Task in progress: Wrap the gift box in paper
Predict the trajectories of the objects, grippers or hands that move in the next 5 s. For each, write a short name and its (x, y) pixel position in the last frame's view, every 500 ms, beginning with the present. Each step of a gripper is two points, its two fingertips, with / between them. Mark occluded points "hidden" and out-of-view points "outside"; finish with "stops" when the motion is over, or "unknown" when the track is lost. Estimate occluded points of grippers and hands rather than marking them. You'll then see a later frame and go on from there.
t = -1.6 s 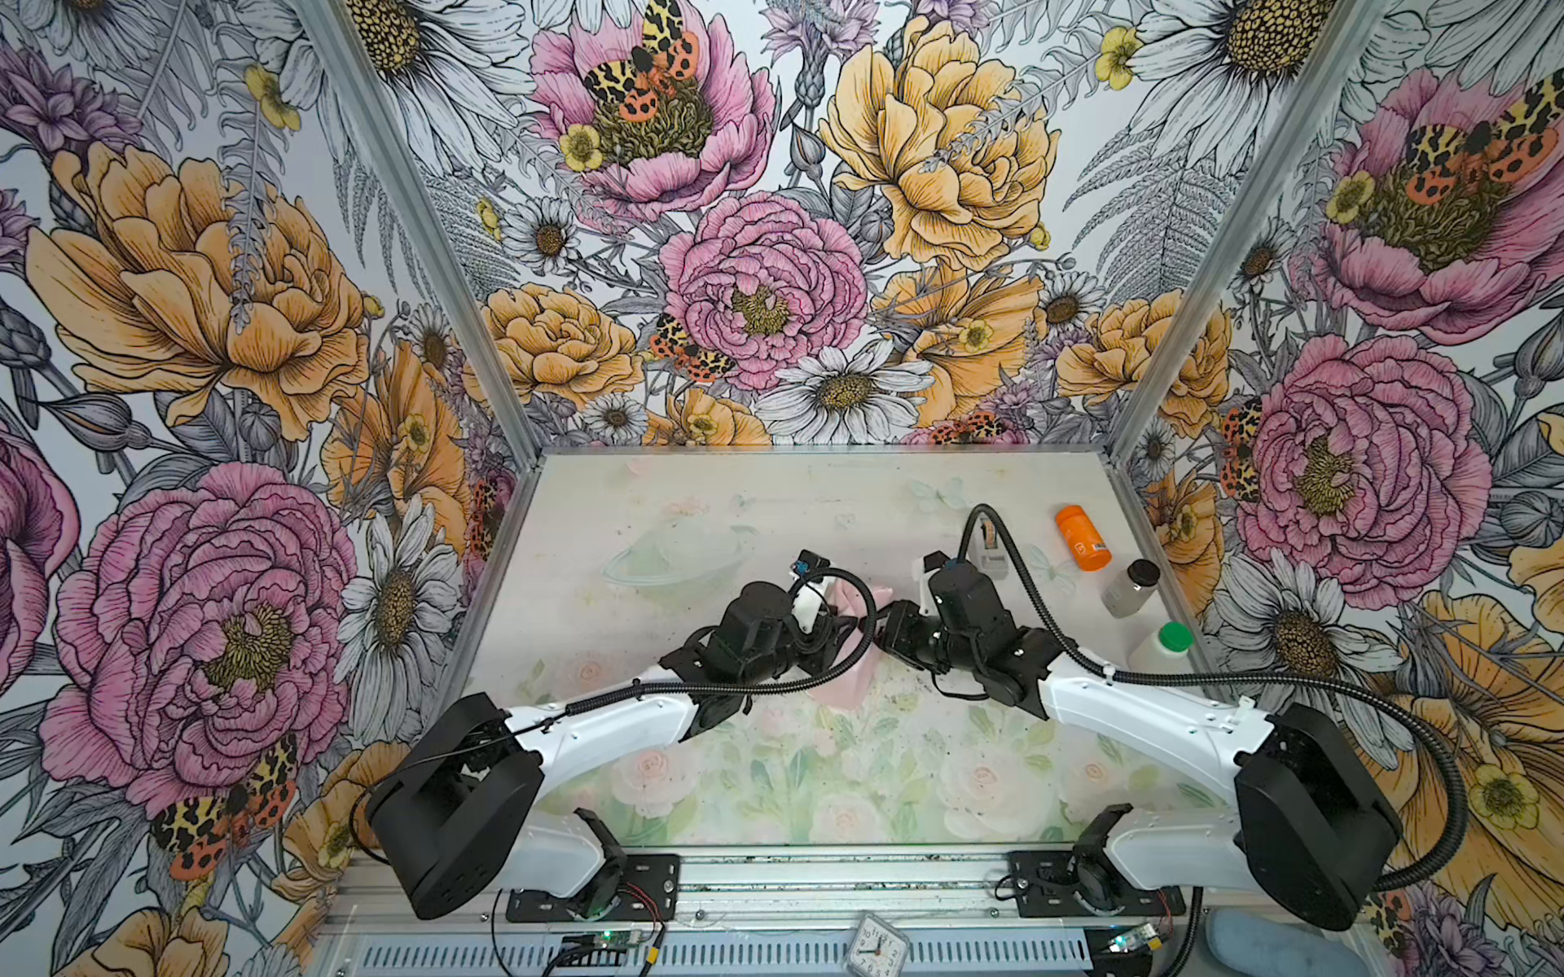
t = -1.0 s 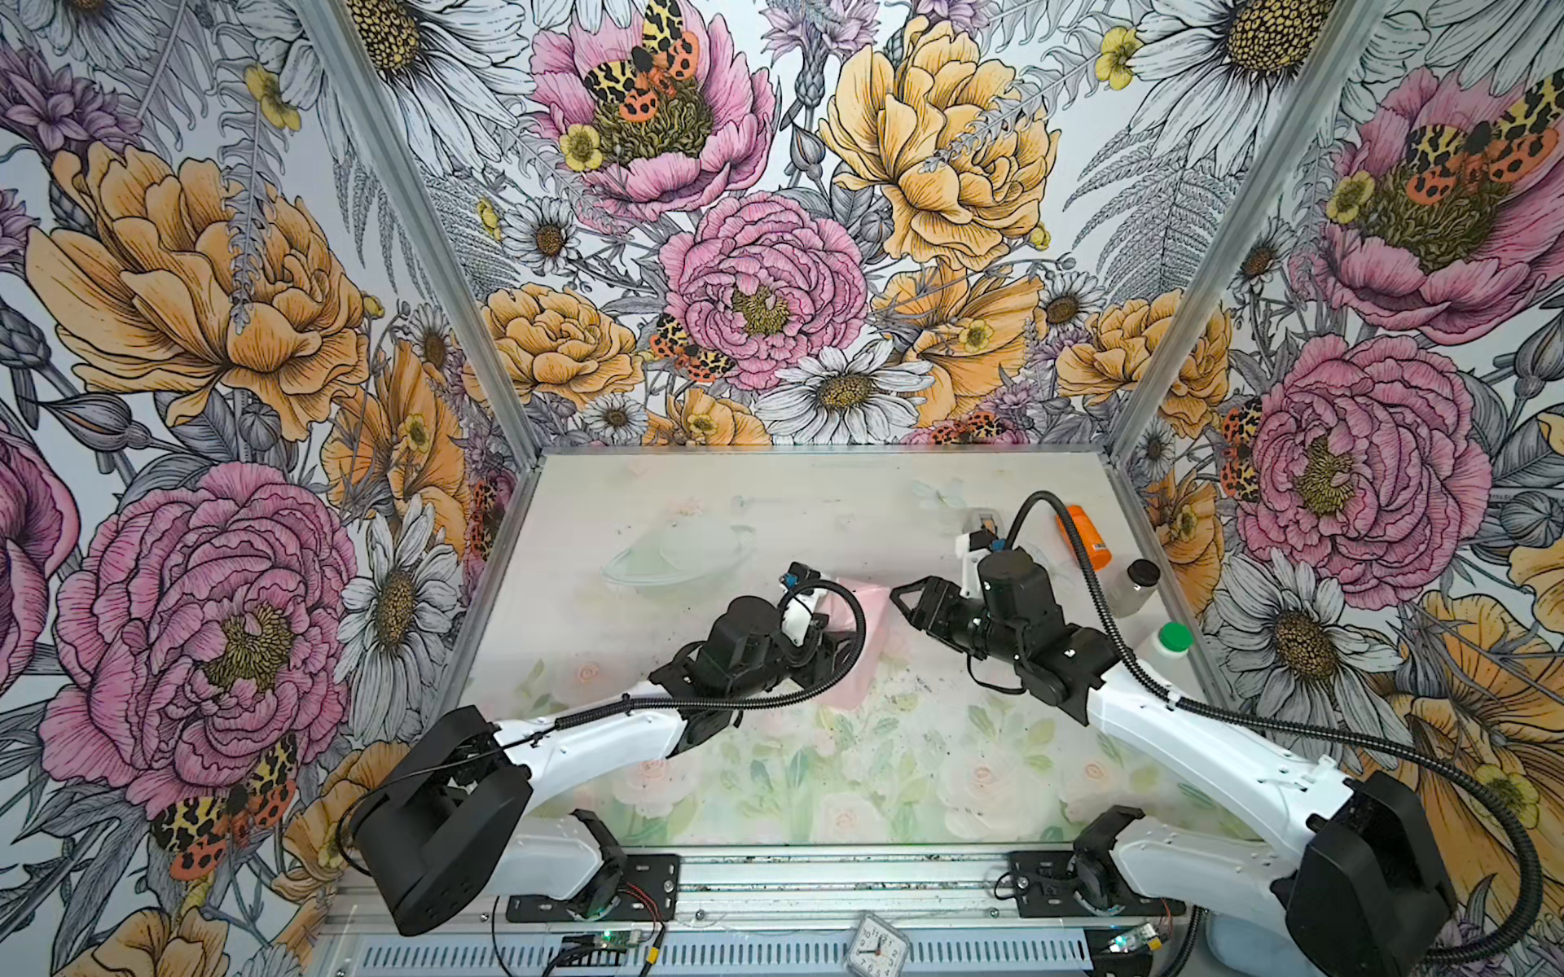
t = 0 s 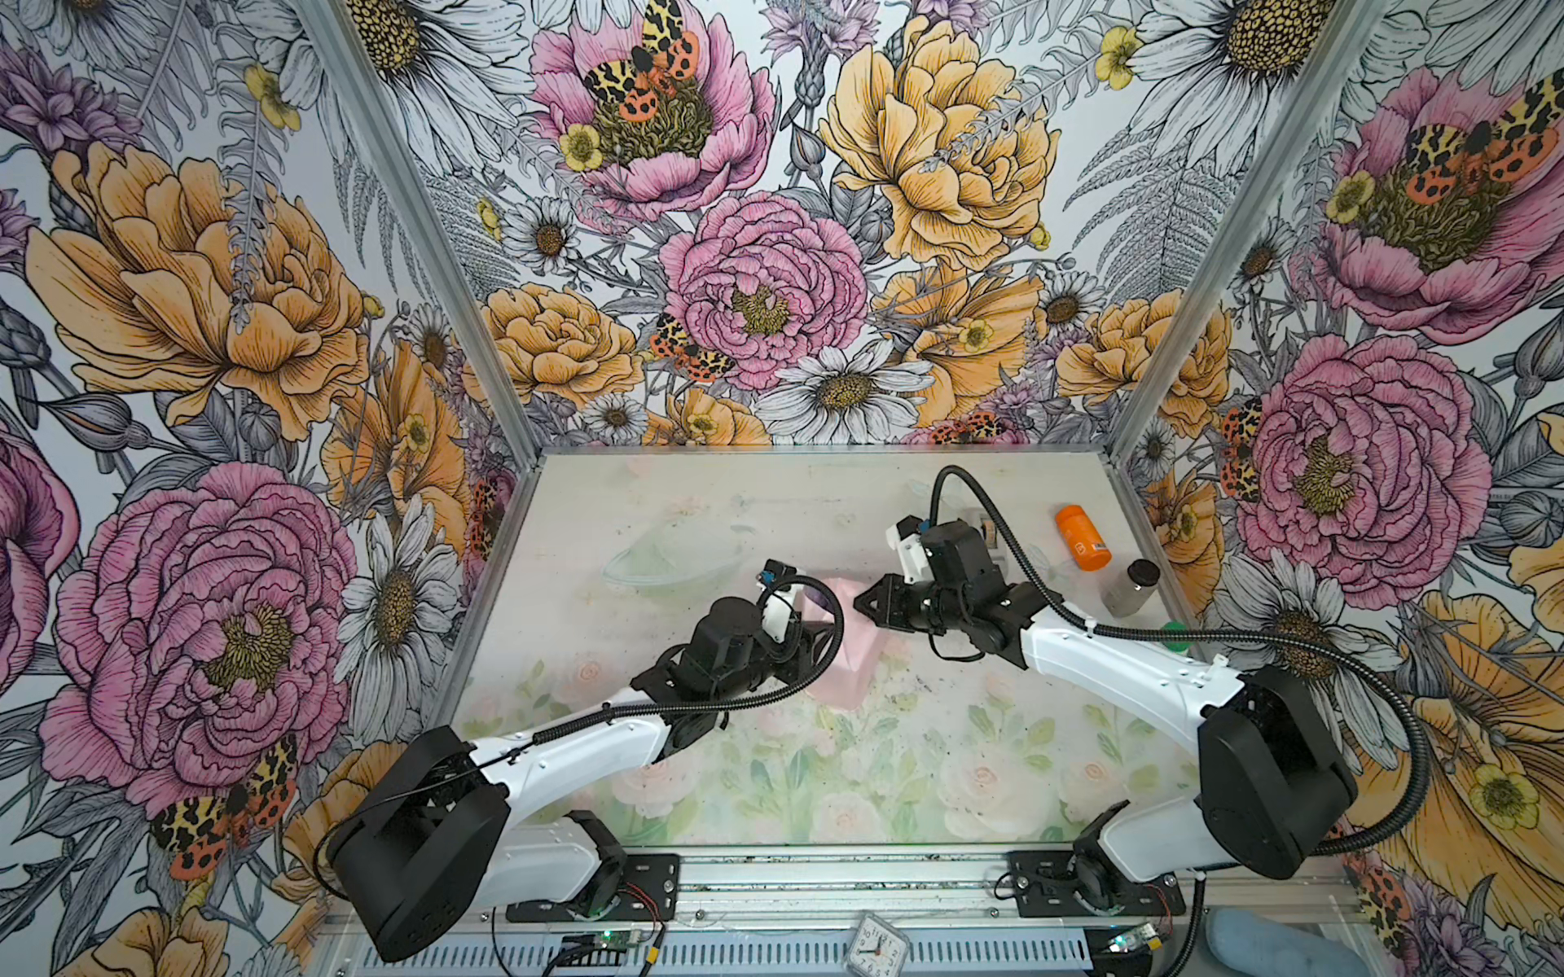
robot's left gripper: (808, 616)/(831, 627) (828, 609)/(850, 621) (845, 617)/(868, 632) (846, 619)/(870, 635) (846, 619)/(870, 636) (812, 618)/(845, 636) (791, 623)/(820, 633) (817, 615)/(822, 617) (823, 605)/(832, 608) (833, 599)/(848, 604) (846, 597)/(850, 598)
robot's right gripper: (855, 603)/(860, 605) (856, 605)/(861, 606) (857, 604)/(865, 606) (880, 589)/(914, 602) (878, 593)/(905, 604) (878, 599)/(901, 607) stops

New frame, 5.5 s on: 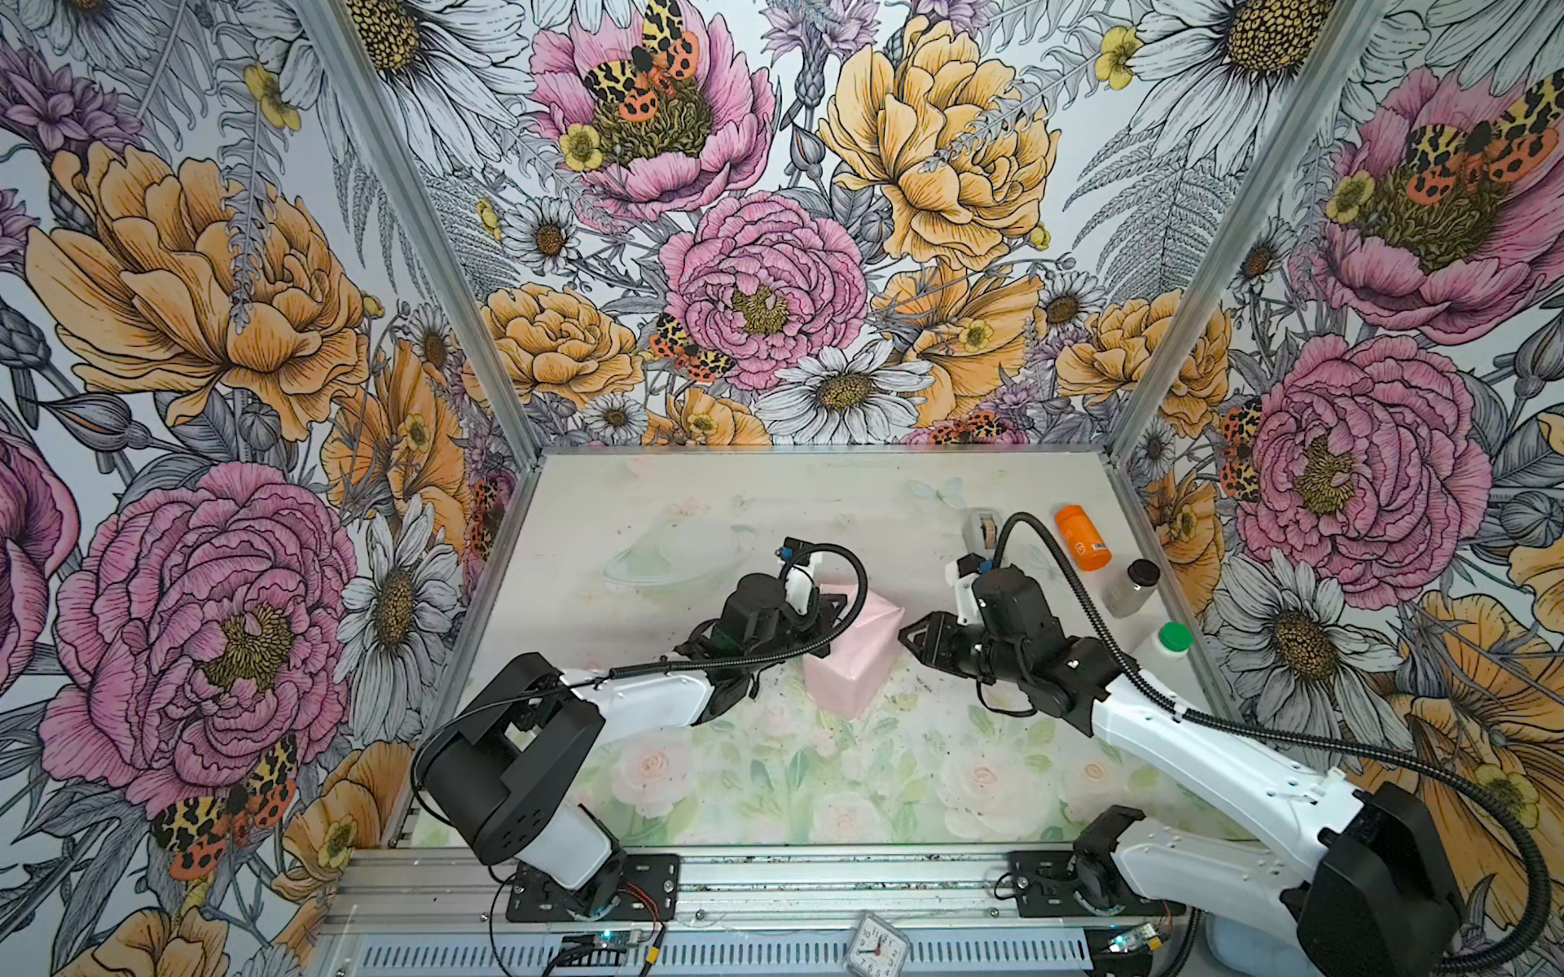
robot's left gripper: (845, 600)/(846, 600) (844, 596)/(849, 598) (850, 599)/(851, 599) (849, 600)/(850, 600) (856, 605)/(856, 605) (853, 606)/(854, 606) (856, 610)/(861, 613) (860, 618)/(879, 629) (855, 624)/(884, 638) (856, 627)/(869, 632) (859, 633)/(859, 633)

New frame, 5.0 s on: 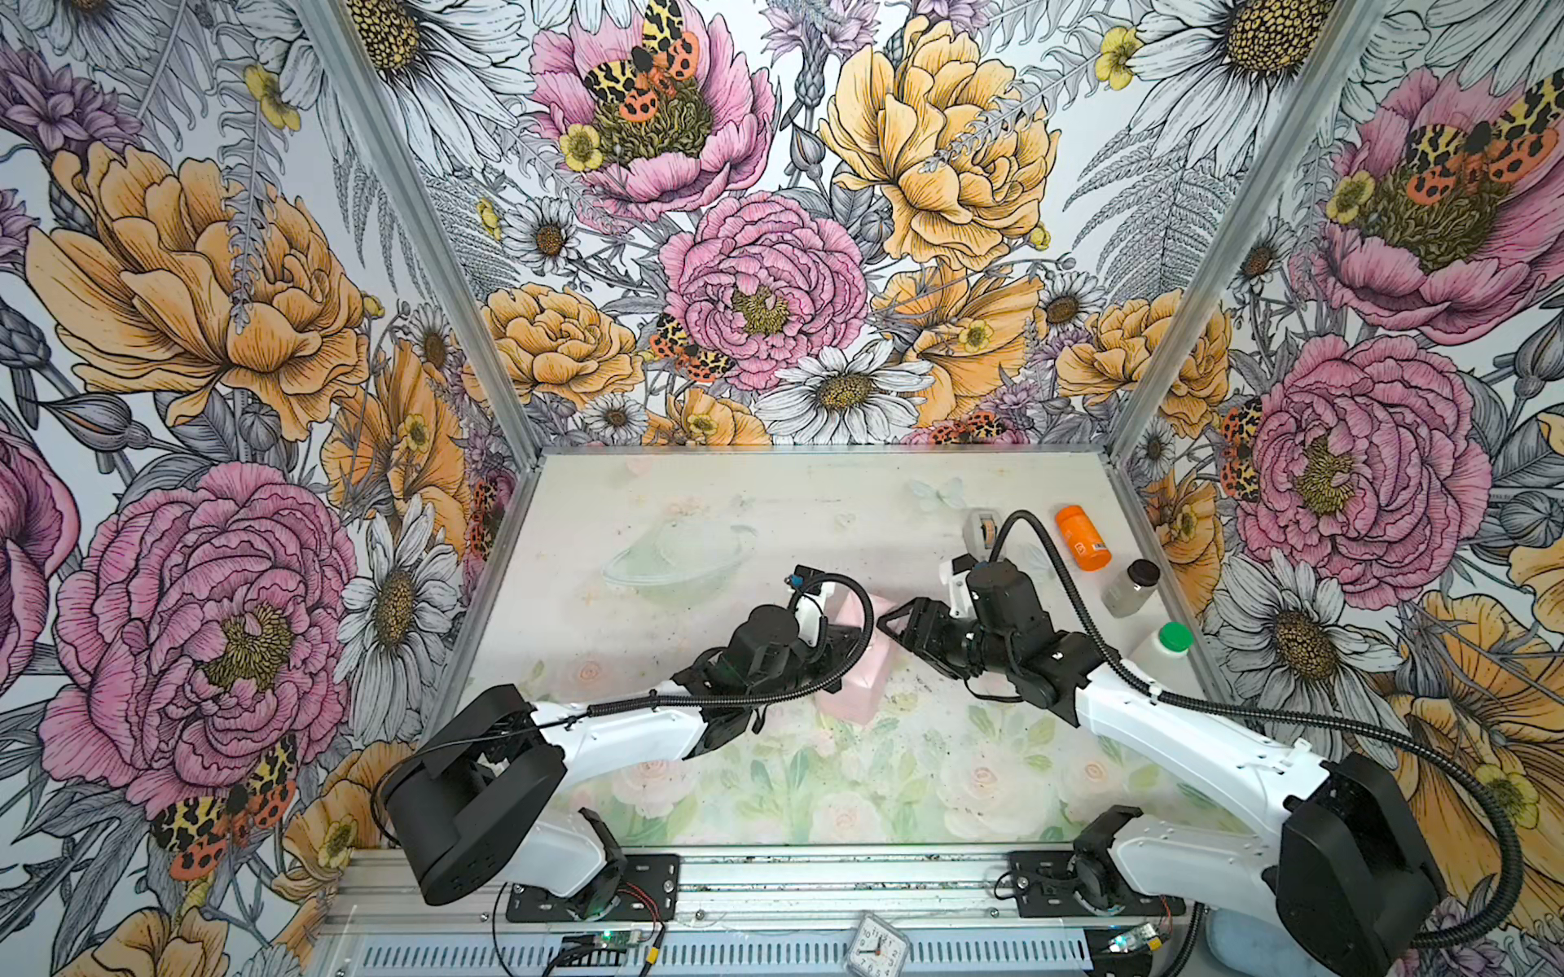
robot's left gripper: (859, 633)/(859, 633) (858, 631)/(862, 632) (805, 594)/(843, 596) (823, 627)/(856, 626) (813, 611)/(844, 610) stops
robot's right gripper: (879, 623)/(905, 641) (873, 635)/(893, 647) (875, 636)/(889, 643) (871, 634)/(883, 639) (855, 610)/(865, 614) (855, 601)/(864, 605) (867, 598)/(880, 603) (991, 526)/(1006, 531) (1002, 537)/(1015, 541) (992, 545)/(1003, 550) (988, 546)/(995, 551)

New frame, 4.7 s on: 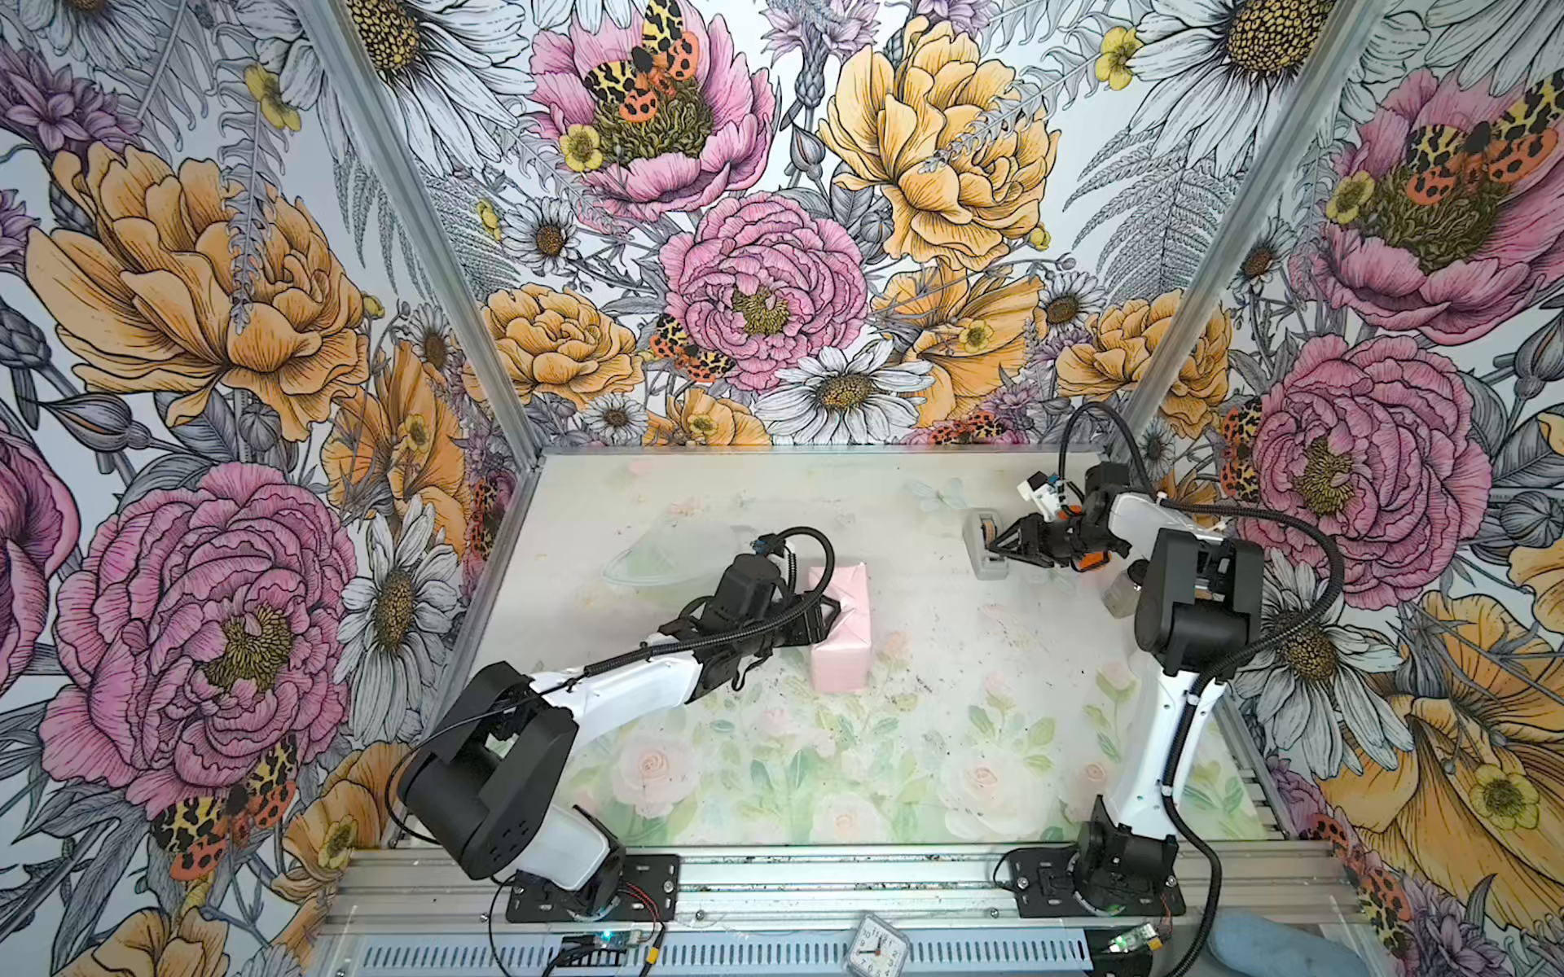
piece of clear tape: (990, 550) (990, 550) (990, 550) (990, 550) (990, 550) (990, 550) (991, 551) (995, 570) (996, 582) (997, 586) (1003, 573)
robot's right gripper: (991, 548)/(1001, 552) (987, 546)/(995, 551) (987, 547)/(992, 551) (988, 547)/(991, 551) (988, 548)/(990, 550) (988, 549)/(988, 549) (992, 541)/(992, 541) (1002, 575)/(1002, 575) (1003, 583)/(1003, 584) stops

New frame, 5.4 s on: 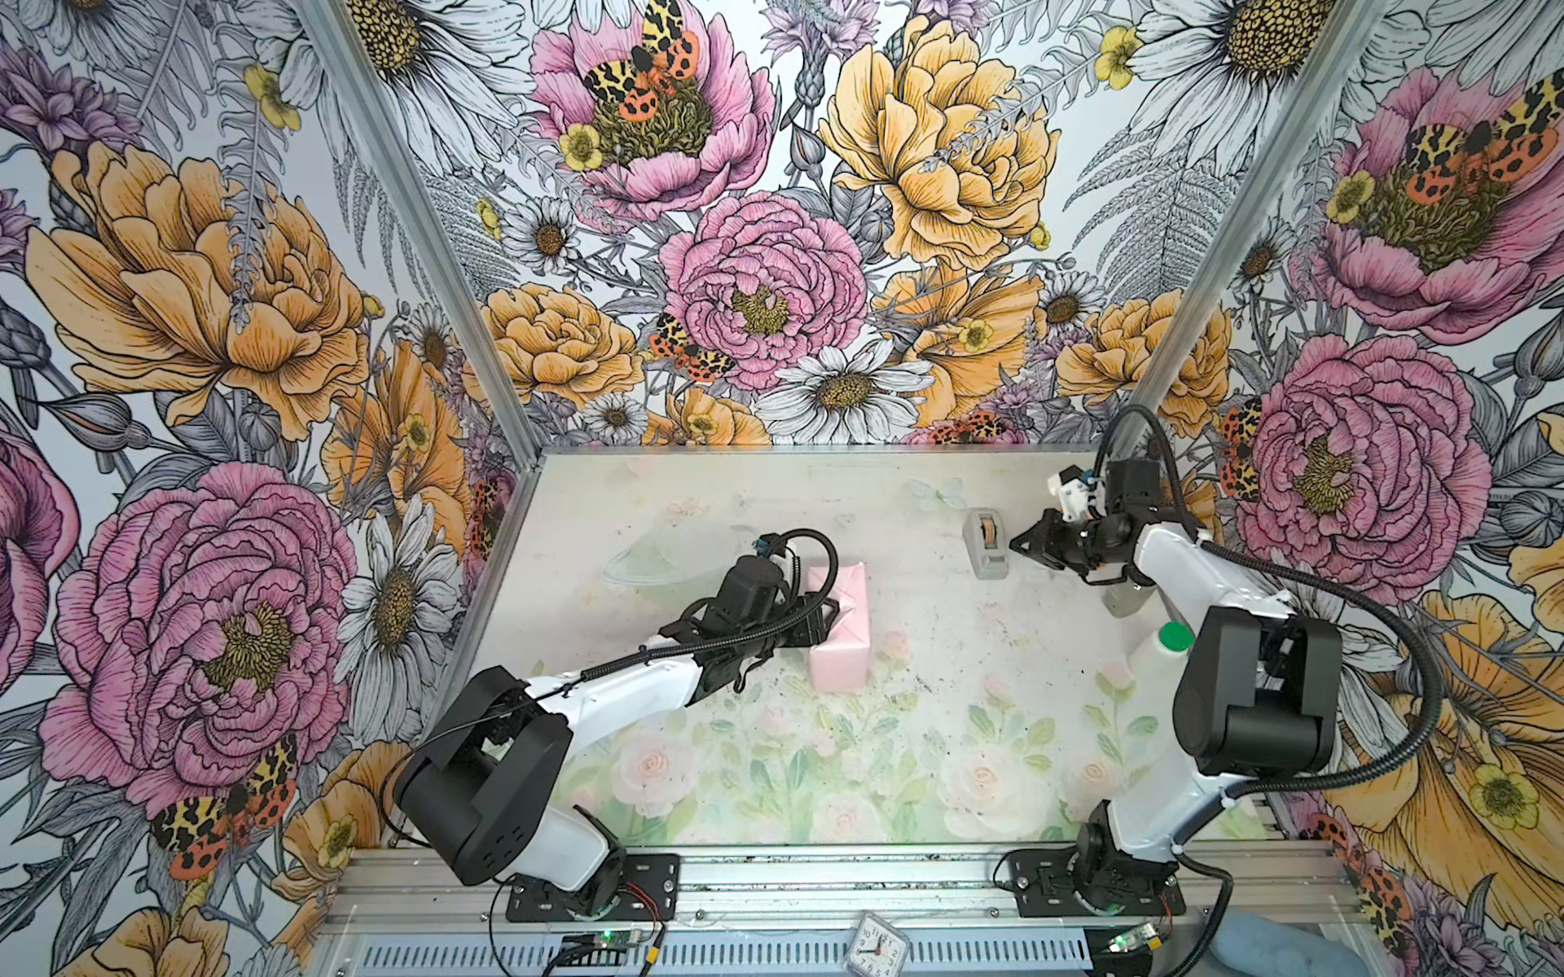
piece of clear tape: (1007, 542) (858, 576) (848, 608) stops
robot's left gripper: (806, 610)/(836, 608) (807, 610)/(837, 609) (807, 610)/(838, 609) (807, 610)/(838, 608) (805, 609)/(837, 608) (809, 592)/(839, 595) (833, 596)/(862, 603) stops
robot's right gripper: (1013, 547)/(1014, 547) (865, 572)/(865, 572) (855, 608)/(855, 608) (857, 617)/(857, 617) (858, 617)/(858, 617) (858, 617)/(859, 617) (858, 617)/(859, 617) (858, 617)/(859, 617) (858, 617)/(859, 617) (859, 616)/(859, 616) (877, 623)/(883, 623)

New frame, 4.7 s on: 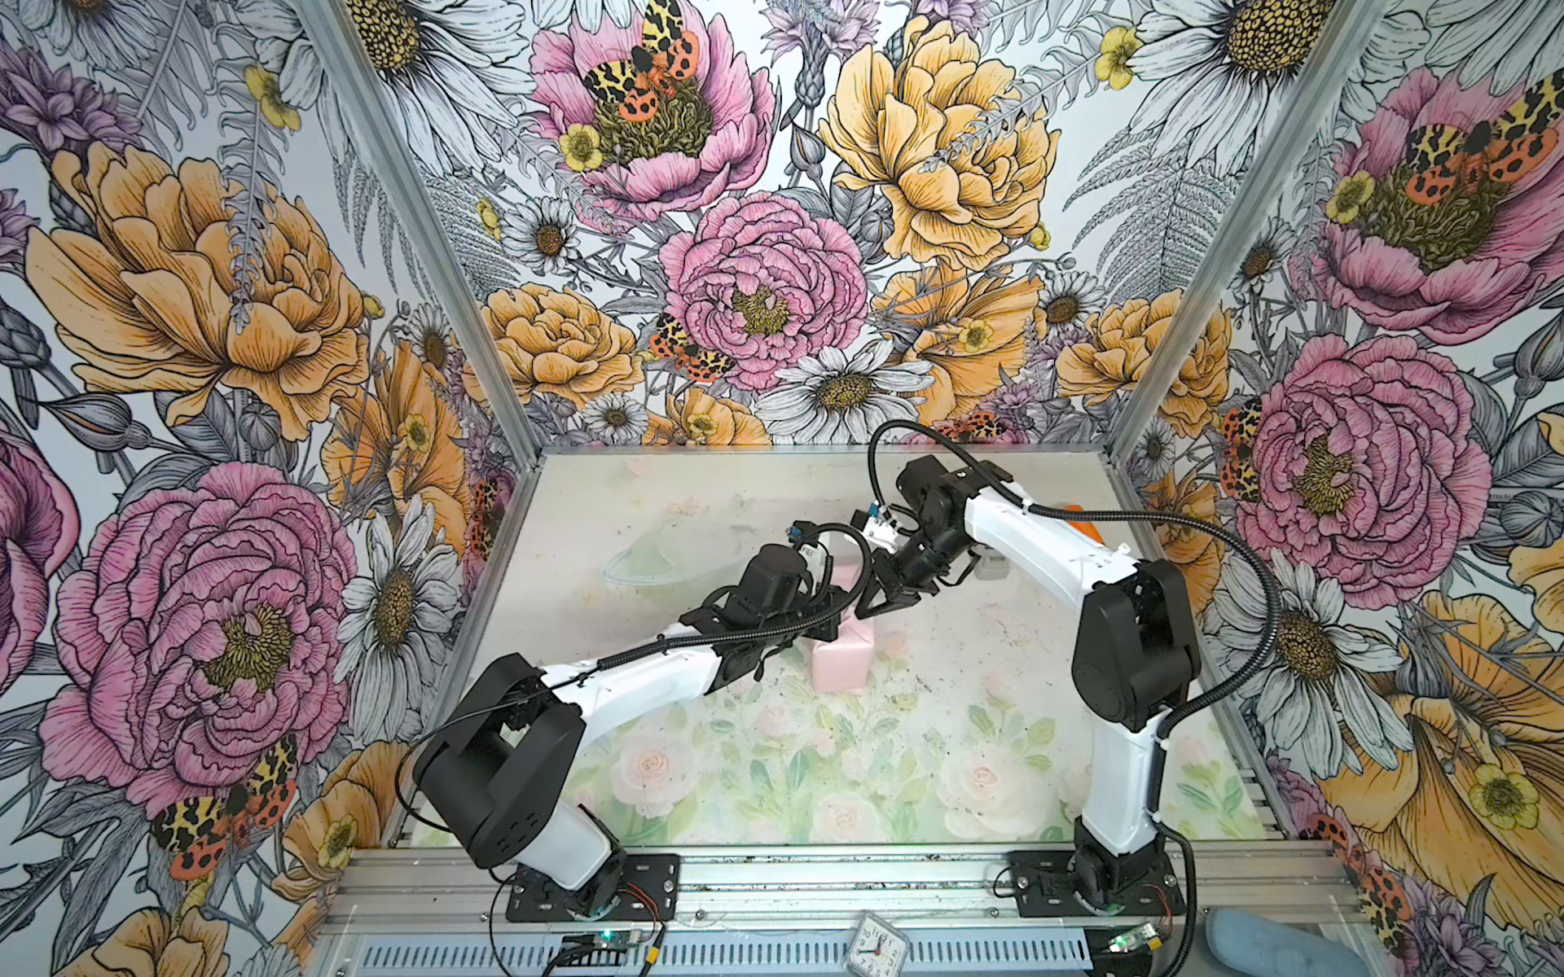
robot's right gripper: (862, 615)/(863, 615) (882, 626)/(887, 626) (882, 580)/(907, 579) (853, 587)/(886, 587) (852, 600)/(885, 600) (854, 605)/(883, 606) (854, 605)/(877, 606) (854, 605)/(876, 606) (857, 606)/(881, 607) (870, 614)/(886, 616) (888, 618)/(908, 621)

